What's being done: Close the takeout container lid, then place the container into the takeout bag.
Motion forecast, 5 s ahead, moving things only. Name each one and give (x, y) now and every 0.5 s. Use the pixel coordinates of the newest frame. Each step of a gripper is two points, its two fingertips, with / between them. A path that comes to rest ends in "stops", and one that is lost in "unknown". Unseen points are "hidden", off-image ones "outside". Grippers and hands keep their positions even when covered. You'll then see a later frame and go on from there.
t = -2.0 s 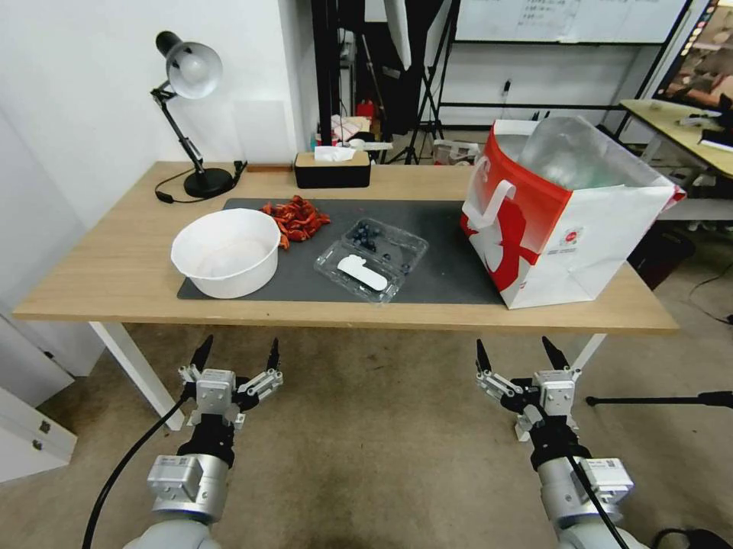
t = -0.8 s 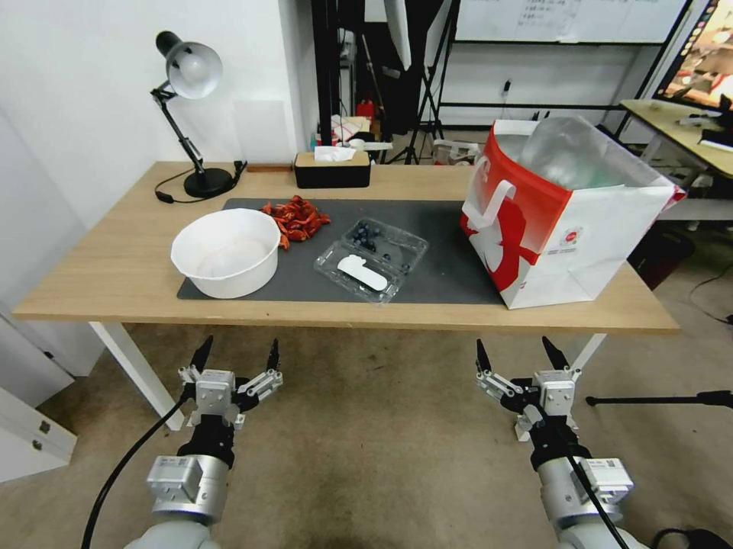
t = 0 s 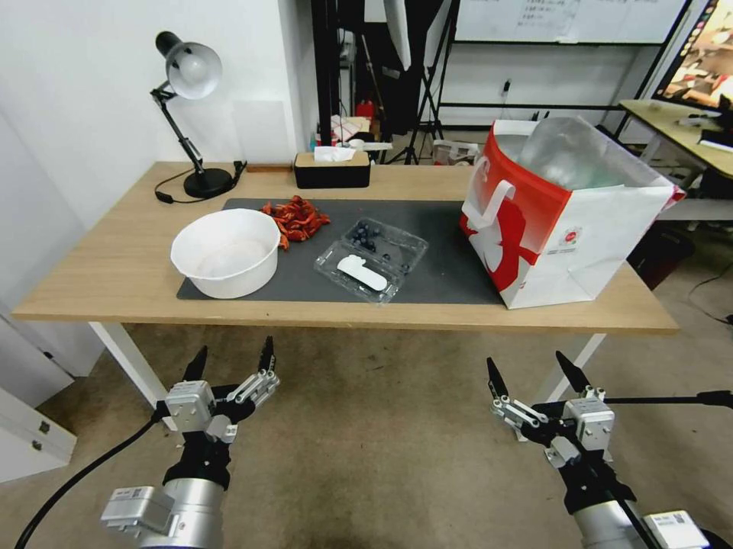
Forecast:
robot's right gripper: (556, 353)/(489, 360) (515, 313)/(461, 329) (473, 244)/(429, 263) (443, 226)/(401, 242) (444, 223)/(403, 237) (441, 225)/(401, 239) (447, 221)/(407, 237) (450, 228)/(411, 243) (454, 237)/(416, 251) (460, 244)/(421, 256) (464, 248)/(424, 260)

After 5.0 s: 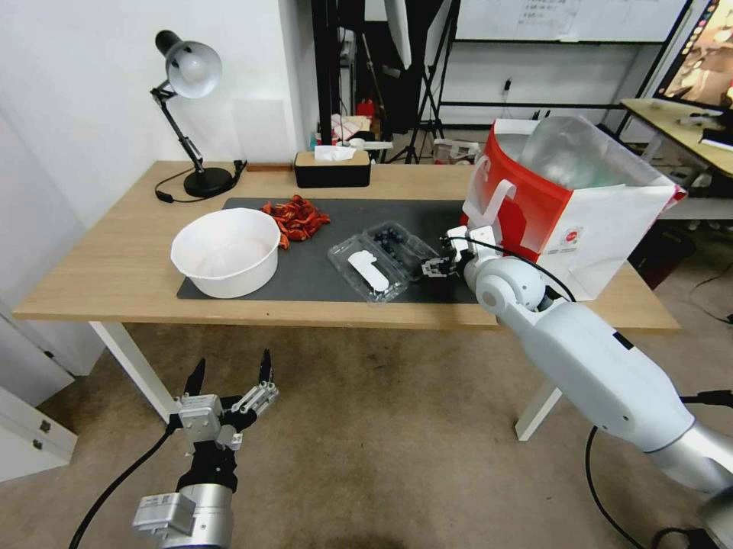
robot's right gripper: (464, 248)/(424, 260) (464, 254)/(423, 264) (460, 256)/(419, 266) (456, 259)/(415, 269) (450, 263)/(408, 275) (442, 266)/(401, 278) (429, 269)/(388, 281) (420, 268)/(378, 280) (420, 268)/(379, 280) (453, 237)/(407, 246) (509, 233)/(454, 236)

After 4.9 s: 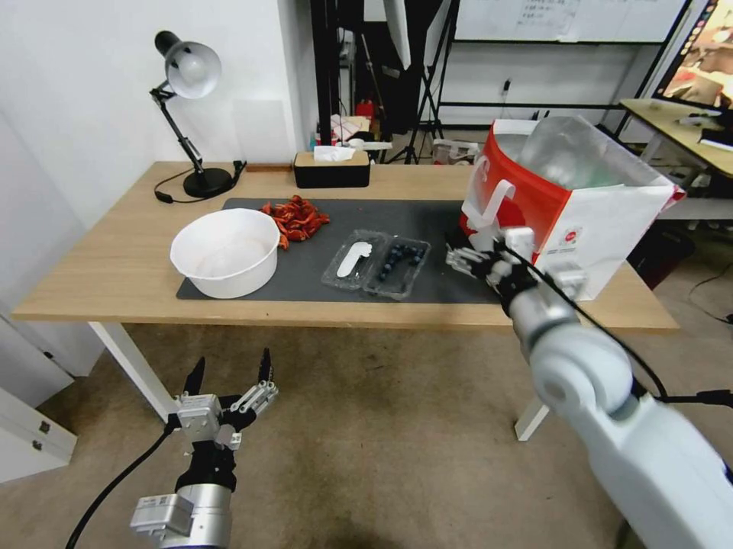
robot's left gripper: (206, 358)/(267, 349) (210, 358)/(271, 350) (216, 354)/(275, 348) (216, 350)/(276, 343) (243, 336)/(295, 324) (320, 318)/(354, 300) (342, 301)/(371, 274) (341, 289)/(369, 259) (344, 294)/(372, 264) stops
robot's right gripper: (502, 229)/(448, 233) (524, 266)/(461, 266) (523, 333)/(459, 326) (511, 356)/(449, 351) (497, 358)/(436, 357) (498, 360)/(436, 361) (504, 365)/(441, 365) (504, 367)/(441, 366) (501, 370)/(439, 369) stops

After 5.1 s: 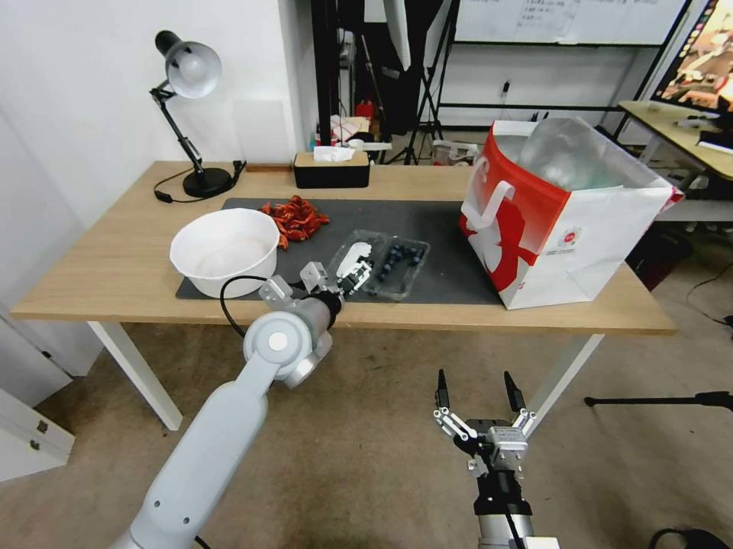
clear plastic clamshell container with blueberries: (376, 264) (377, 263) (381, 259) (386, 254) (389, 252) (390, 253) (394, 254) (403, 256) (416, 259) stops
robot's left gripper: (346, 294)/(373, 264) (346, 290)/(372, 260) (353, 277)/(378, 247) (361, 268)/(390, 247) (367, 270)/(403, 264) (362, 269)/(400, 270) (365, 262)/(403, 267) (378, 256)/(416, 270) (403, 250)/(441, 268) (431, 254)/(469, 266) (426, 260)/(460, 249)
robot's right gripper: (500, 374)/(438, 373) (509, 369)/(450, 376) (513, 364)/(456, 374) (511, 366)/(454, 375) (513, 366)/(455, 375) (513, 367)/(455, 375) (517, 367)/(458, 376) (521, 366)/(461, 374) (527, 364)/(467, 371) stops

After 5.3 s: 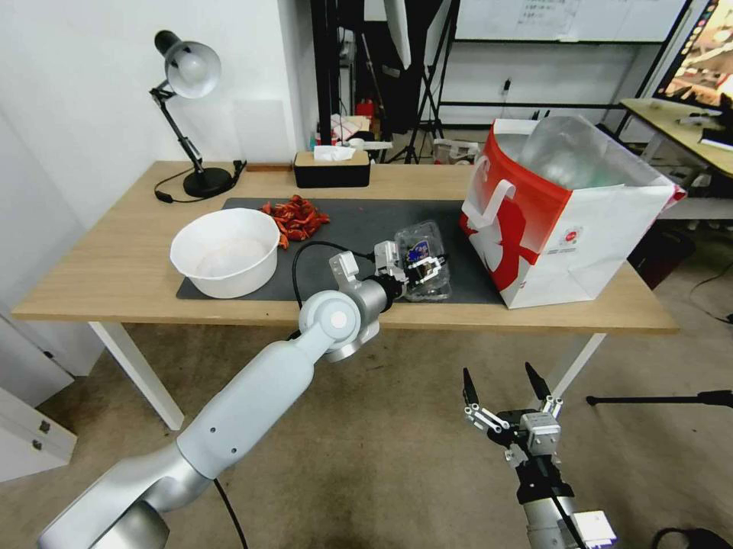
robot's left gripper: (423, 268)/(447, 258) (432, 274)/(435, 273) (428, 281)/(428, 280) (424, 277)/(424, 277) (420, 276)/(421, 276) (419, 275)/(420, 275) (417, 275)/(418, 274) (413, 276)/(413, 276) (416, 277)/(416, 277) stops
robot's right gripper: (524, 365)/(465, 370) (526, 362)/(465, 368) (549, 335)/(500, 320) (517, 300)/(489, 275) (486, 276)/(460, 252) (478, 271)/(448, 248) (469, 276)/(435, 257) (459, 273)/(426, 254) (448, 266)/(414, 249) (445, 268)/(410, 251) (444, 275)/(409, 259)

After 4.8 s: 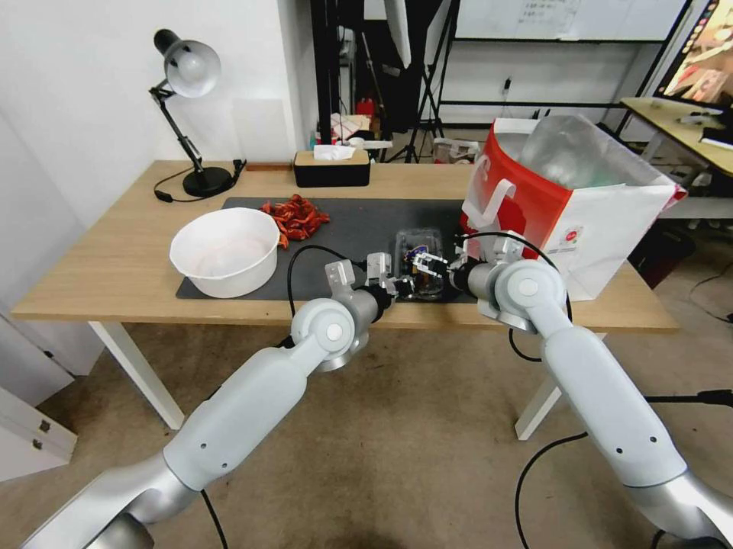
clear plastic clamshell container with blueberries: (419, 264) (419, 264) (418, 264) (418, 264) (415, 265) (413, 265) (415, 254) (426, 225) (478, 176) (594, 95) (594, 131)
robot's left gripper: (419, 275)/(419, 275) (420, 275)/(420, 275) (419, 274)/(419, 274) (412, 273)/(412, 273) (361, 273)/(361, 273) (314, 303)/(315, 303) (265, 317)/(286, 320) (221, 340)/(271, 343) (222, 358)/(274, 359) (231, 360)/(283, 361) (239, 360)/(290, 362)
robot's right gripper: (445, 273)/(410, 257) (439, 274)/(407, 259) (430, 270)/(415, 263) (426, 265)/(426, 264) (428, 267)/(428, 266) (423, 266)/(423, 265) (419, 263)/(418, 263) (424, 244)/(424, 244) (472, 163)/(472, 163) (620, 75)/(620, 75) (622, 135)/(617, 131)

